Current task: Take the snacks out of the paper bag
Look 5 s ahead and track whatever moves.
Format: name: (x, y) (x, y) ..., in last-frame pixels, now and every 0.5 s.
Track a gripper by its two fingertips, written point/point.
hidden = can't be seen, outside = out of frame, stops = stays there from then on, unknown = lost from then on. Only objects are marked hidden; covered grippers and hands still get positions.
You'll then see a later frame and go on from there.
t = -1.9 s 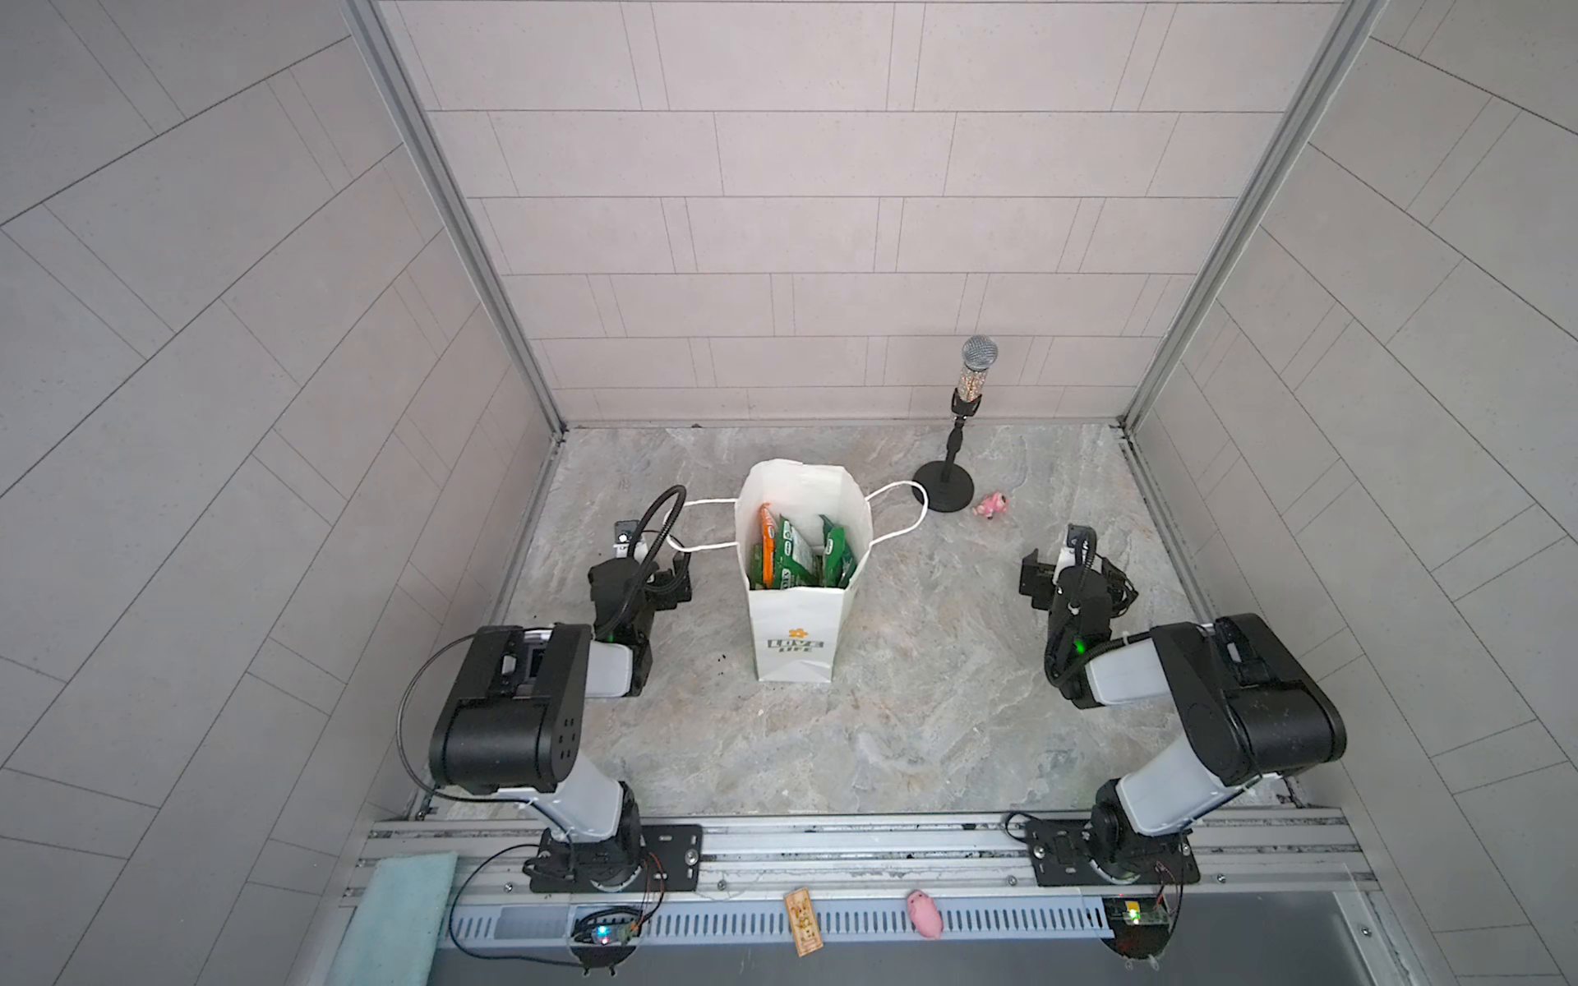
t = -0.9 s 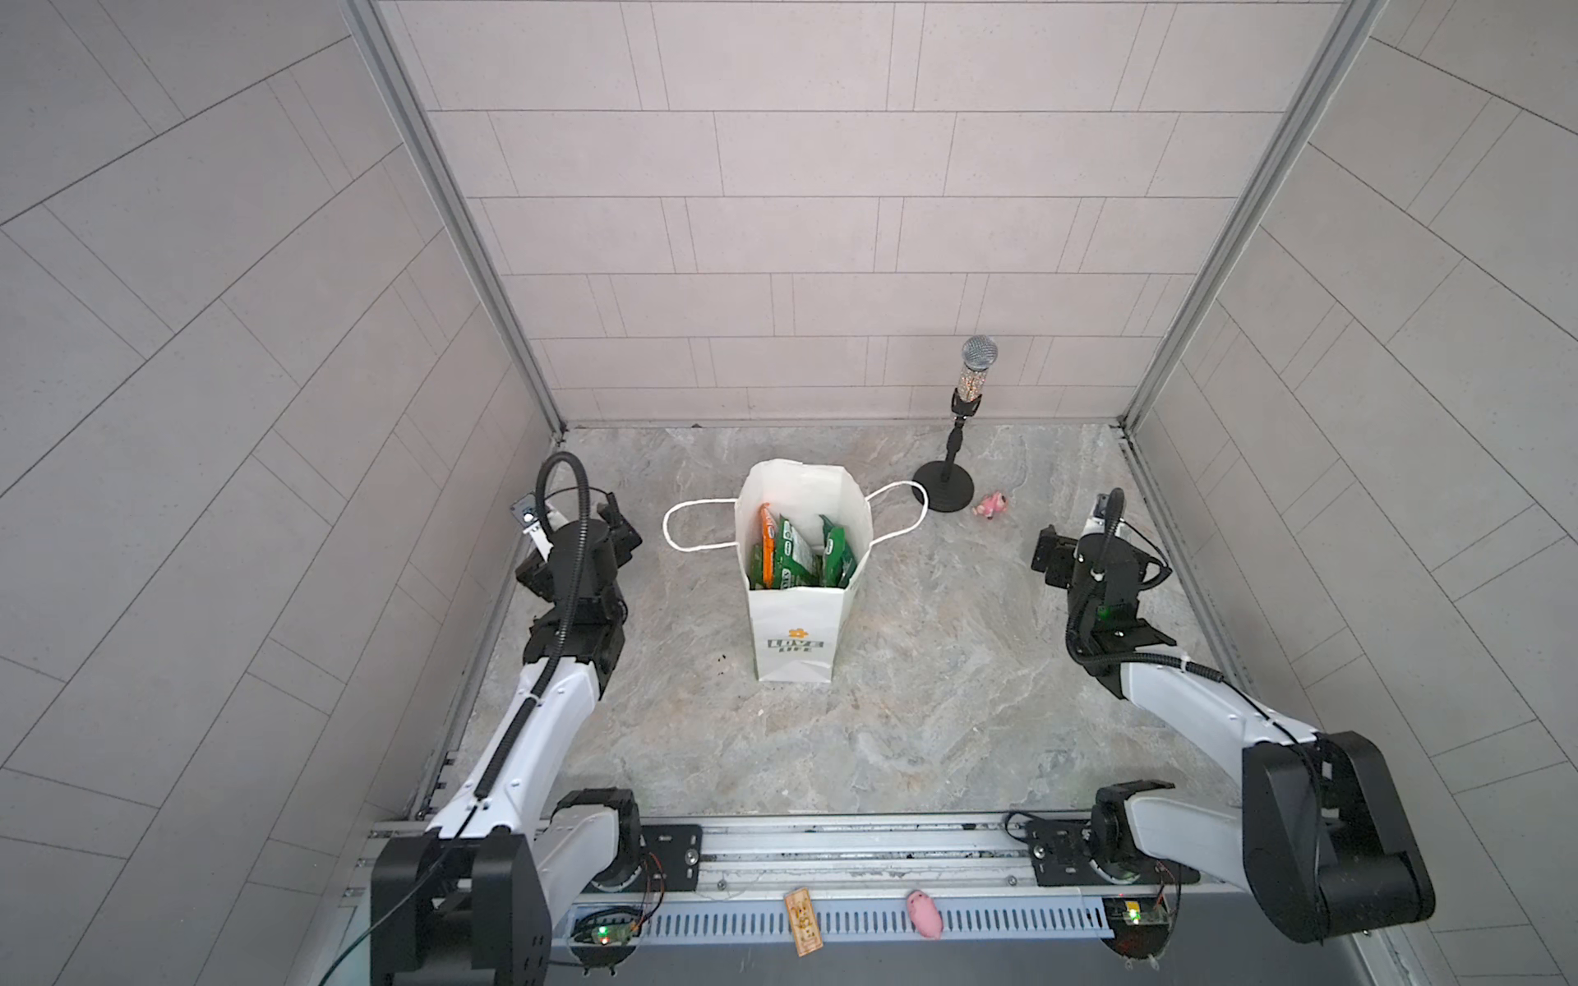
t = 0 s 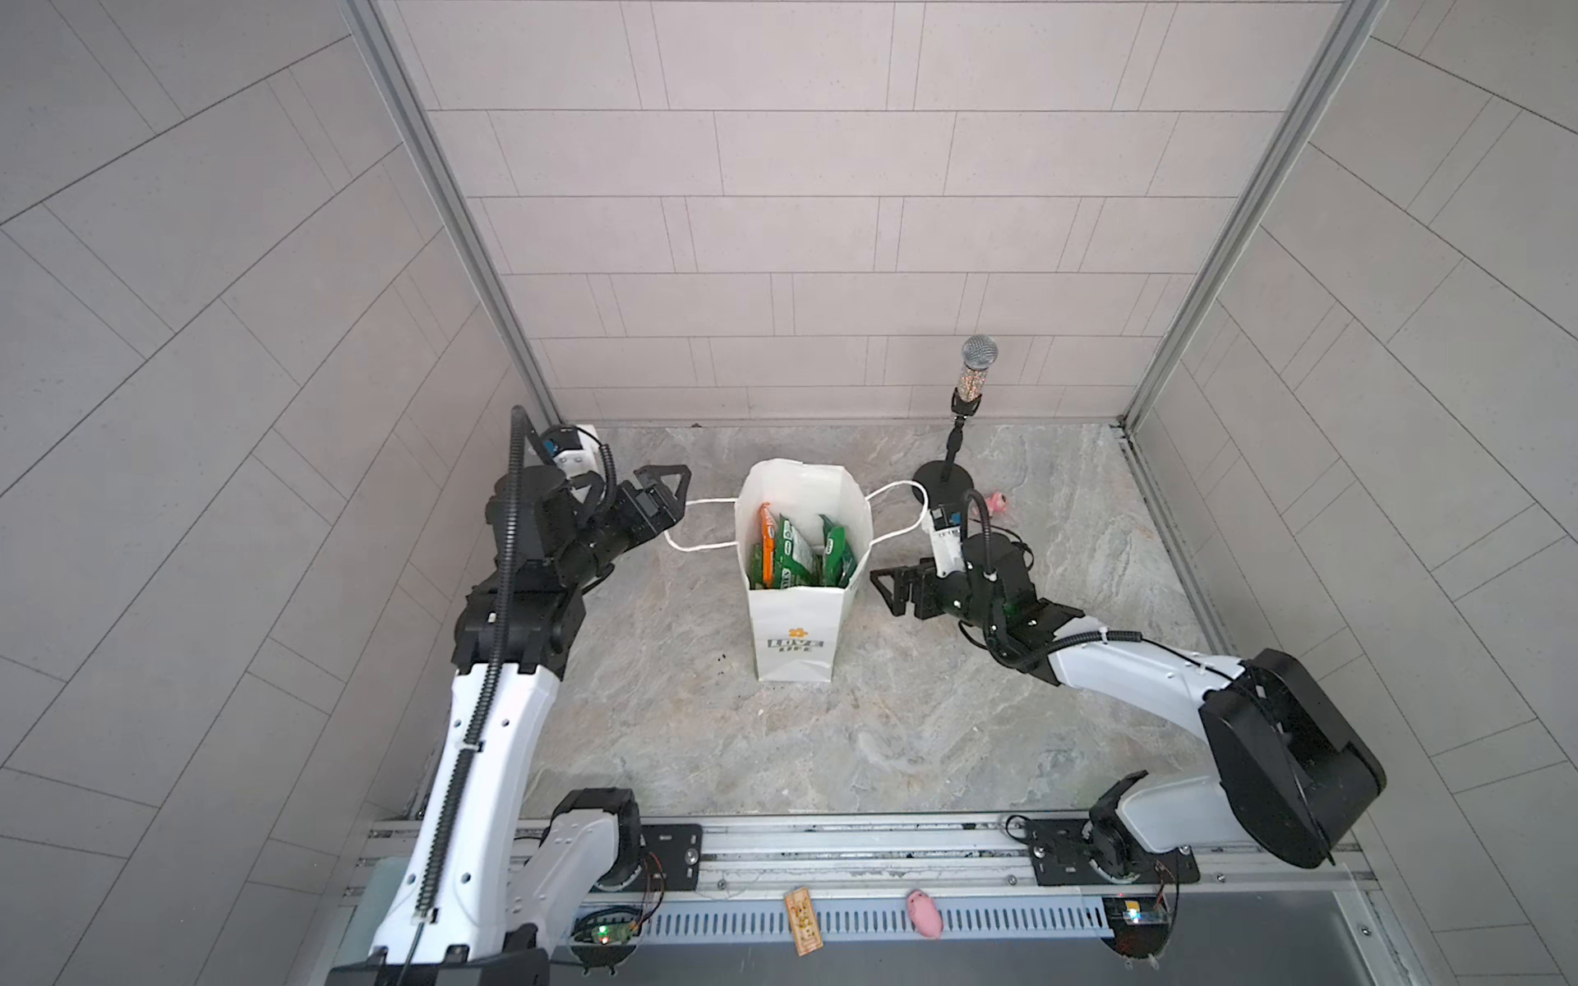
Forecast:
white paper bag: (799, 567) (799, 567) (799, 567) (799, 567) (784, 563) (769, 552) (758, 554) (768, 559) (779, 574) (788, 585) (789, 587)
orange candy packet: (767, 550) (767, 550) (767, 550) (767, 550) (758, 540) (748, 529) (745, 534) (768, 539) (788, 554) (800, 564) (801, 566)
green and yellow candy packet: (792, 557) (792, 557) (792, 557) (792, 557) (779, 552) (762, 544) (757, 549) (778, 563) (793, 576) (802, 584) (804, 585)
green candy packet: (833, 555) (831, 555) (831, 555) (831, 555) (814, 556) (792, 555) (776, 563) (793, 573) (807, 585) stops
left gripper: (685, 468)/(681, 510) (683, 495)/(679, 528) (687, 493)/(683, 513) (690, 491)/(688, 498) (711, 446)/(708, 454) (748, 429)/(746, 437) (791, 450)/(788, 458) (807, 471)/(805, 478) (813, 486)/(811, 494) (818, 498)/(816, 505) (823, 504)/(821, 511)
right gripper: (893, 611)/(870, 574) (875, 619)/(855, 582) (874, 620)/(854, 583) (873, 621)/(853, 584) (847, 638)/(825, 603) (812, 633)/(794, 603) (793, 629)/(793, 595) (851, 635)/(849, 600) (895, 636)/(881, 596) (902, 641)/(874, 599) (858, 632)/(831, 595)

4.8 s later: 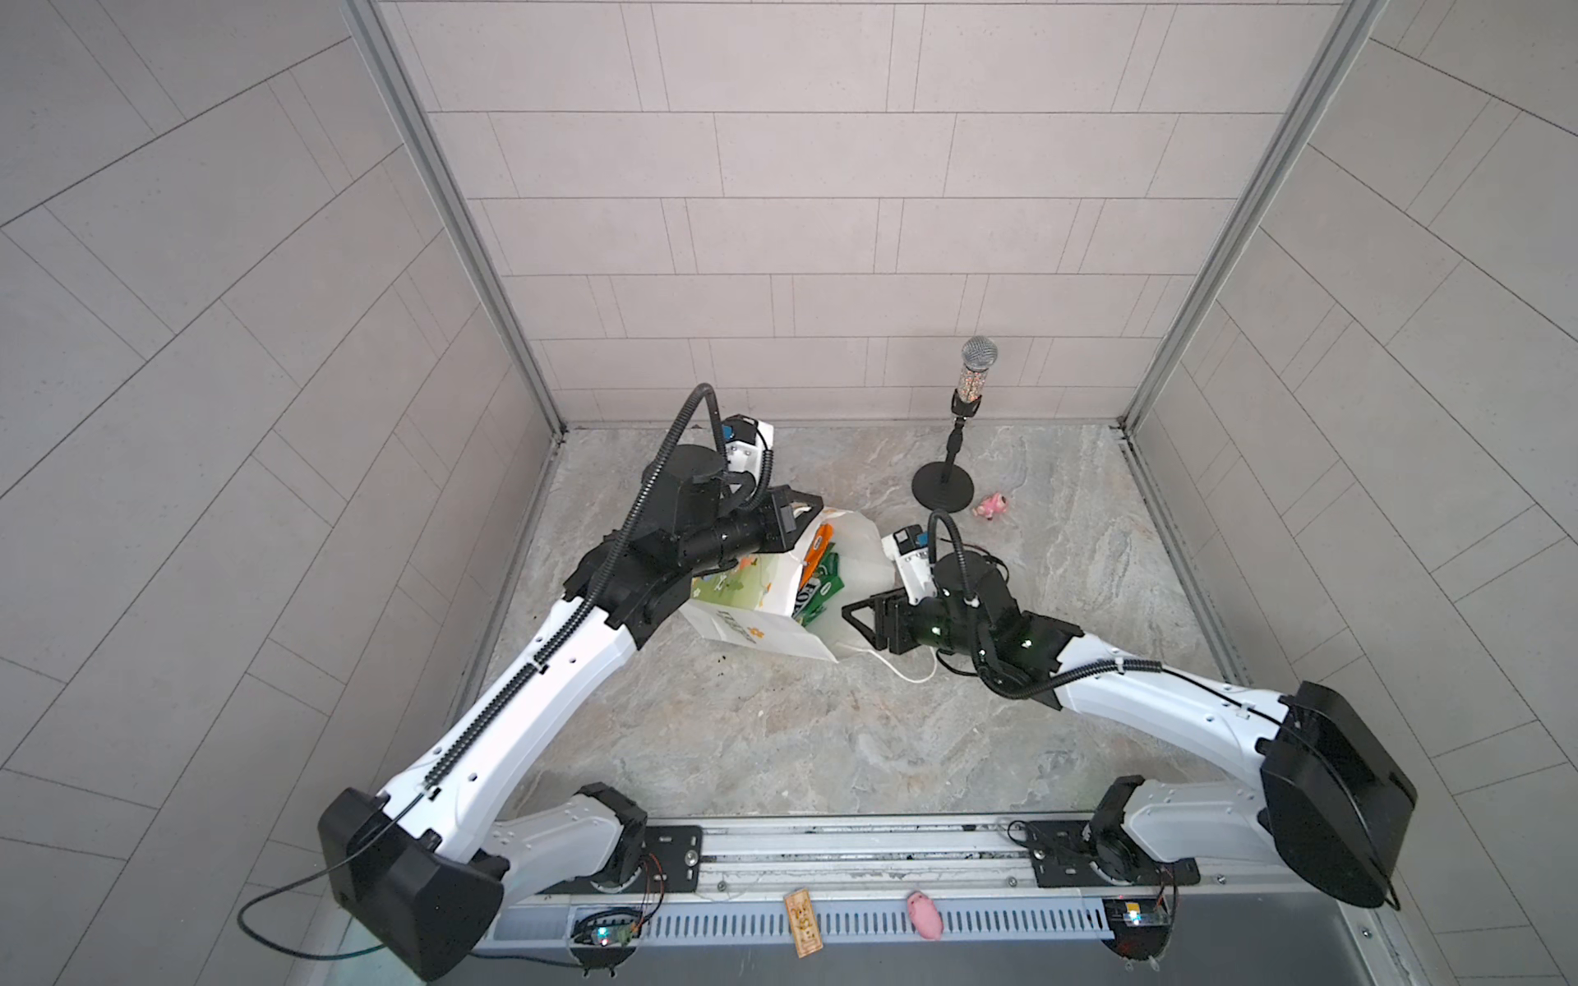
right gripper: (878, 648)/(843, 609) (836, 614)/(816, 579) (826, 604)/(809, 572) (840, 641)/(813, 607) (828, 636)/(804, 602) (821, 612)/(806, 580) (818, 602)/(805, 569) (813, 597)/(803, 564) (804, 588)/(801, 561) (799, 578)/(799, 567) (815, 577)/(813, 569)

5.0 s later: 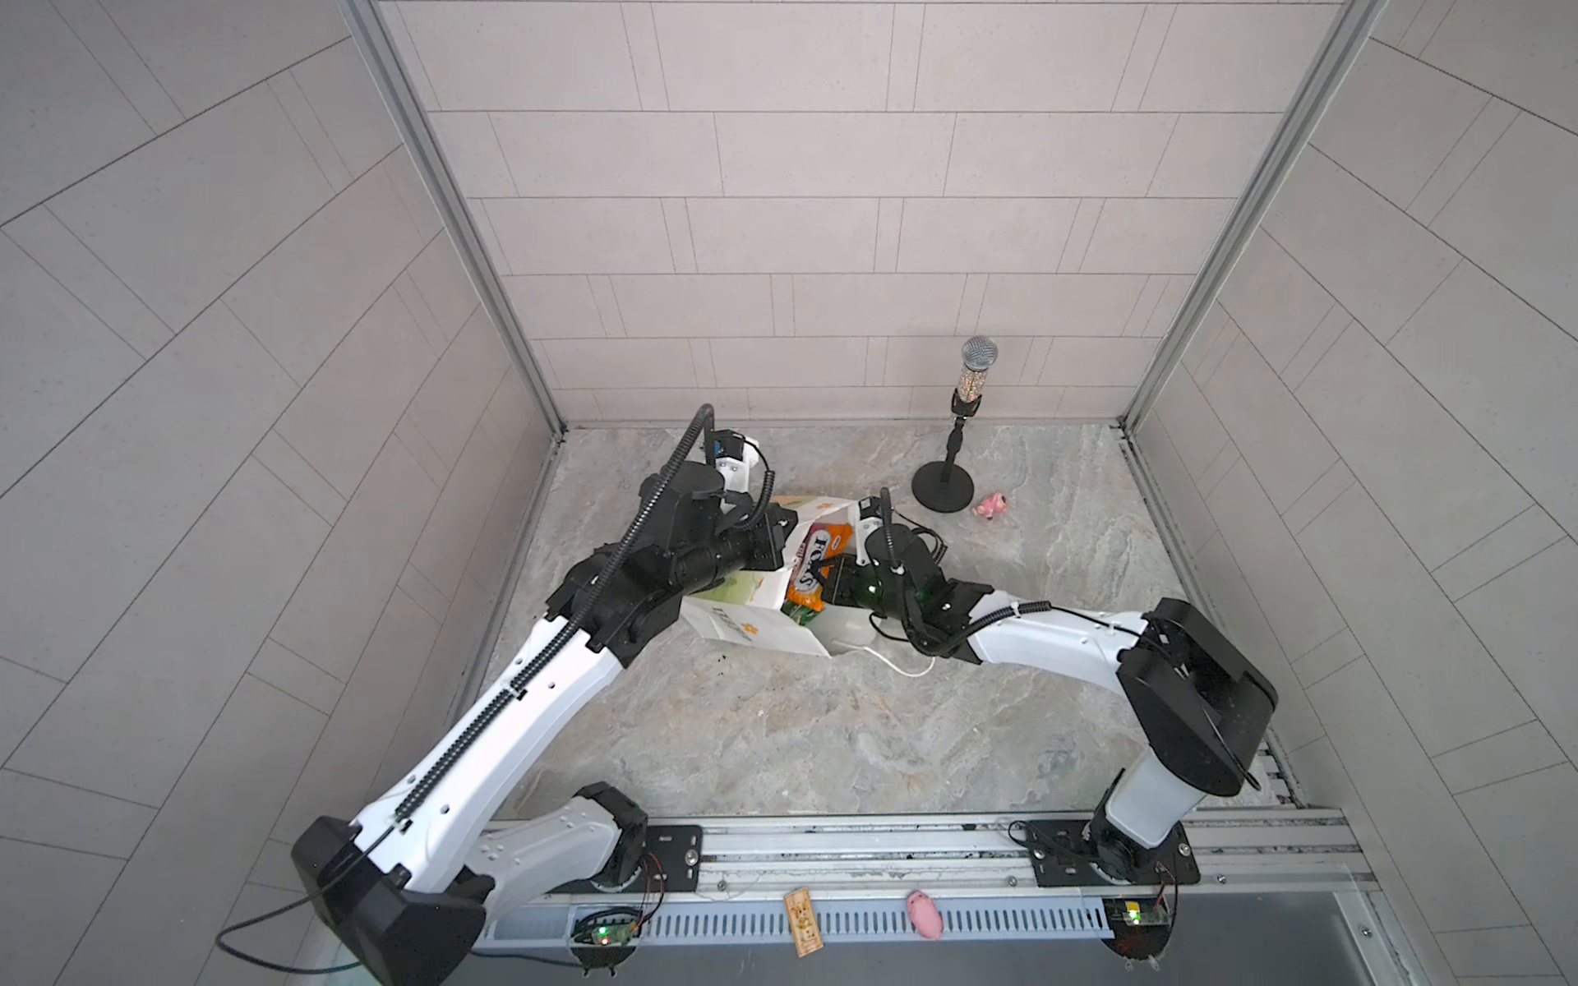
orange candy packet: (814, 564) (835, 564) (852, 564) (909, 550) (1013, 540) (967, 555) (956, 551) (958, 554) (969, 561) stops
right gripper: (816, 577)/(814, 569) (837, 574)/(835, 566) (855, 570)/(852, 563) (913, 553)/(911, 545) (1013, 542)/(1013, 535) (969, 557)/(969, 550) (963, 548)/(963, 541) (977, 553)/(978, 542) (993, 564)/(995, 539) (999, 574)/(997, 540) (986, 592)/(962, 558)

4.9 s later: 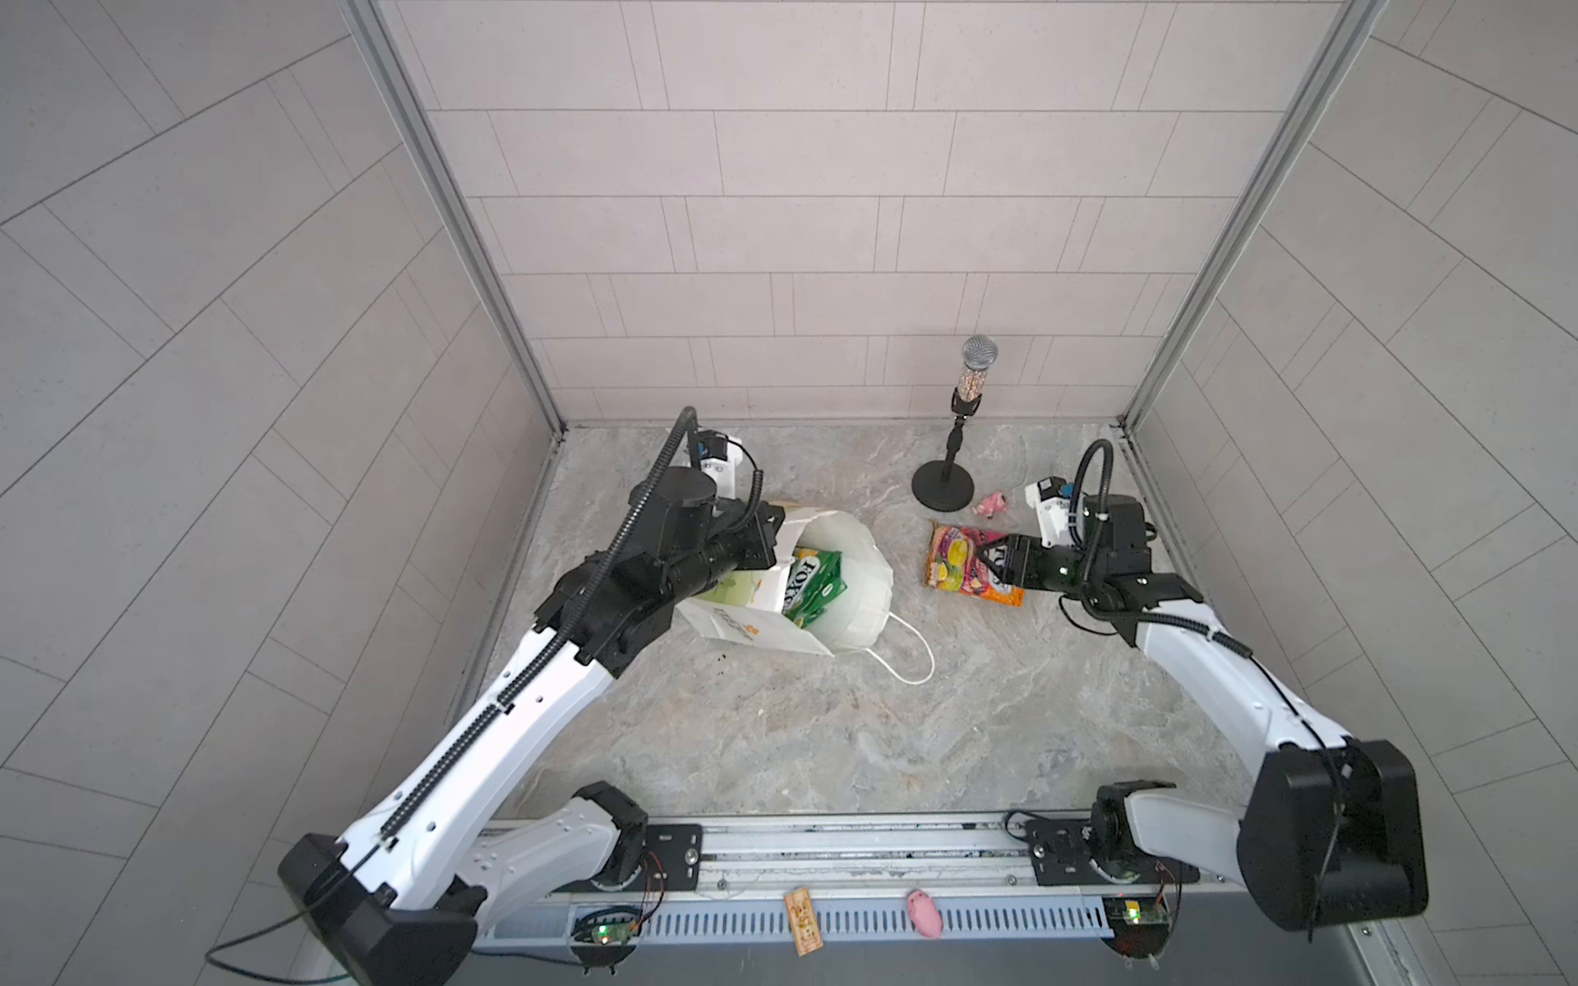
green and yellow candy packet: (801, 587) (801, 587) (801, 592) (799, 606) (800, 605) (803, 602) (802, 599) (801, 599) (811, 597) (826, 598) (846, 597)
right gripper: (999, 582)/(979, 550) (934, 634)/(893, 592) (875, 666)/(836, 638) (836, 670)/(804, 646) (826, 649)/(803, 622) (818, 636)/(802, 609) (810, 624)/(799, 600) (809, 613)/(805, 601) (821, 603)/(819, 596) (840, 599)/(837, 592) (859, 594)/(857, 587)

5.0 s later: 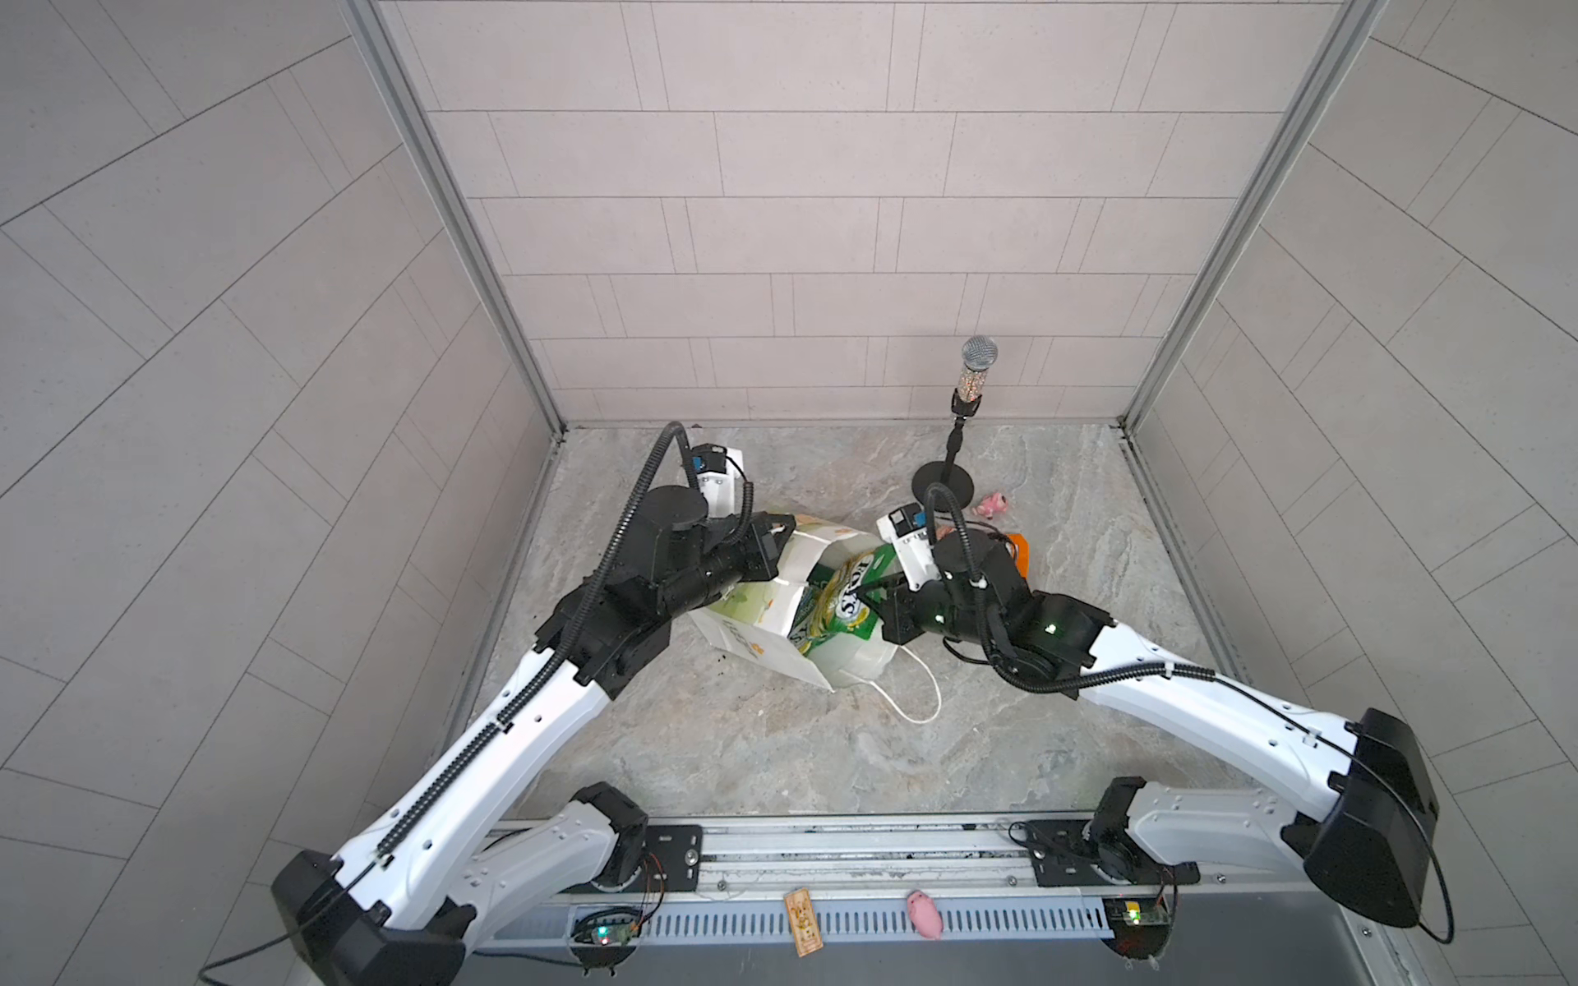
green and yellow candy packet: (848, 597) (885, 589) (964, 577) (1033, 567) (1065, 556) (1053, 545) (1059, 555) (1066, 568) (1071, 582) stops
right gripper: (860, 594)/(858, 587) (893, 587)/(890, 579) (964, 574)/(962, 567) (1034, 557)/(1034, 550) (1066, 546)/(1066, 538) (1053, 530)/(1053, 523) (1070, 528)/(1070, 521) (1080, 548)/(1081, 538) (1077, 582)/(1078, 561) (1052, 581)/(1043, 554) (1028, 580)/(1008, 548)

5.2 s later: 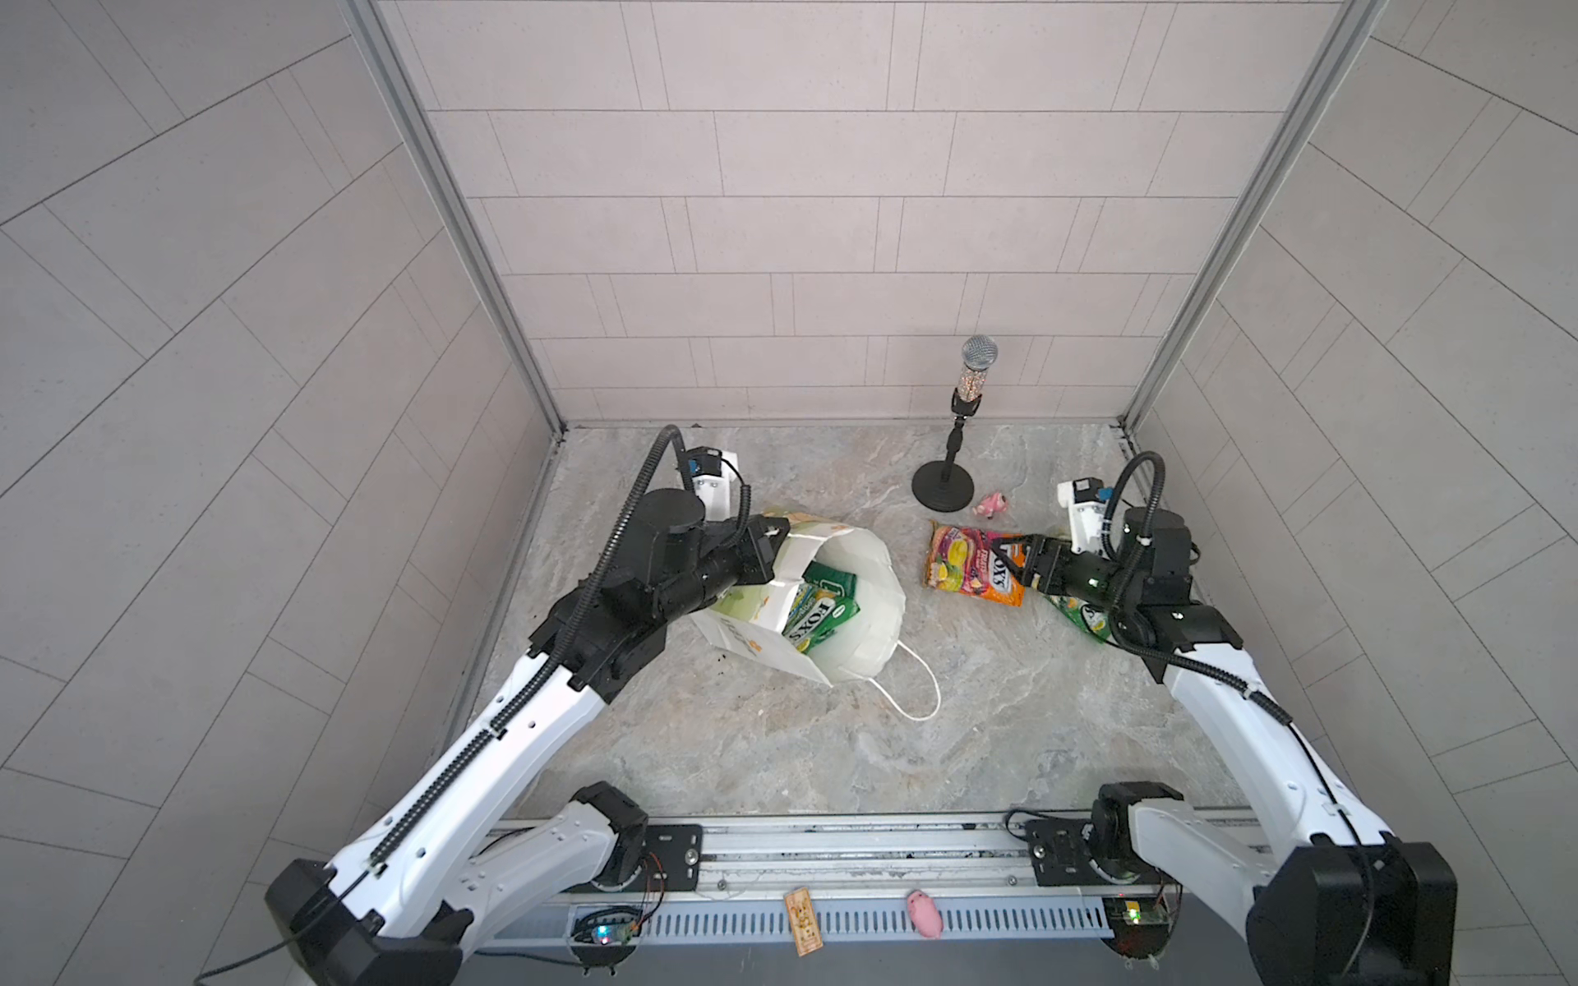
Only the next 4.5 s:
left gripper: (789, 520)/(786, 528) (796, 521)/(793, 528) (804, 522)/(802, 530) (814, 523)/(812, 530) (818, 524)/(815, 532) (821, 525)/(818, 532) (821, 525)/(819, 532) (821, 523)/(819, 531) (819, 521)/(817, 528) (806, 524)/(803, 531)
right gripper: (1016, 579)/(991, 545) (946, 630)/(912, 595) (879, 682)/(840, 650) (843, 707)/(811, 675) (825, 689)/(799, 655) (815, 672)/(794, 637) (806, 648)/(798, 615) (798, 630)/(795, 600) (786, 617)/(785, 593) (785, 610)/(785, 597)

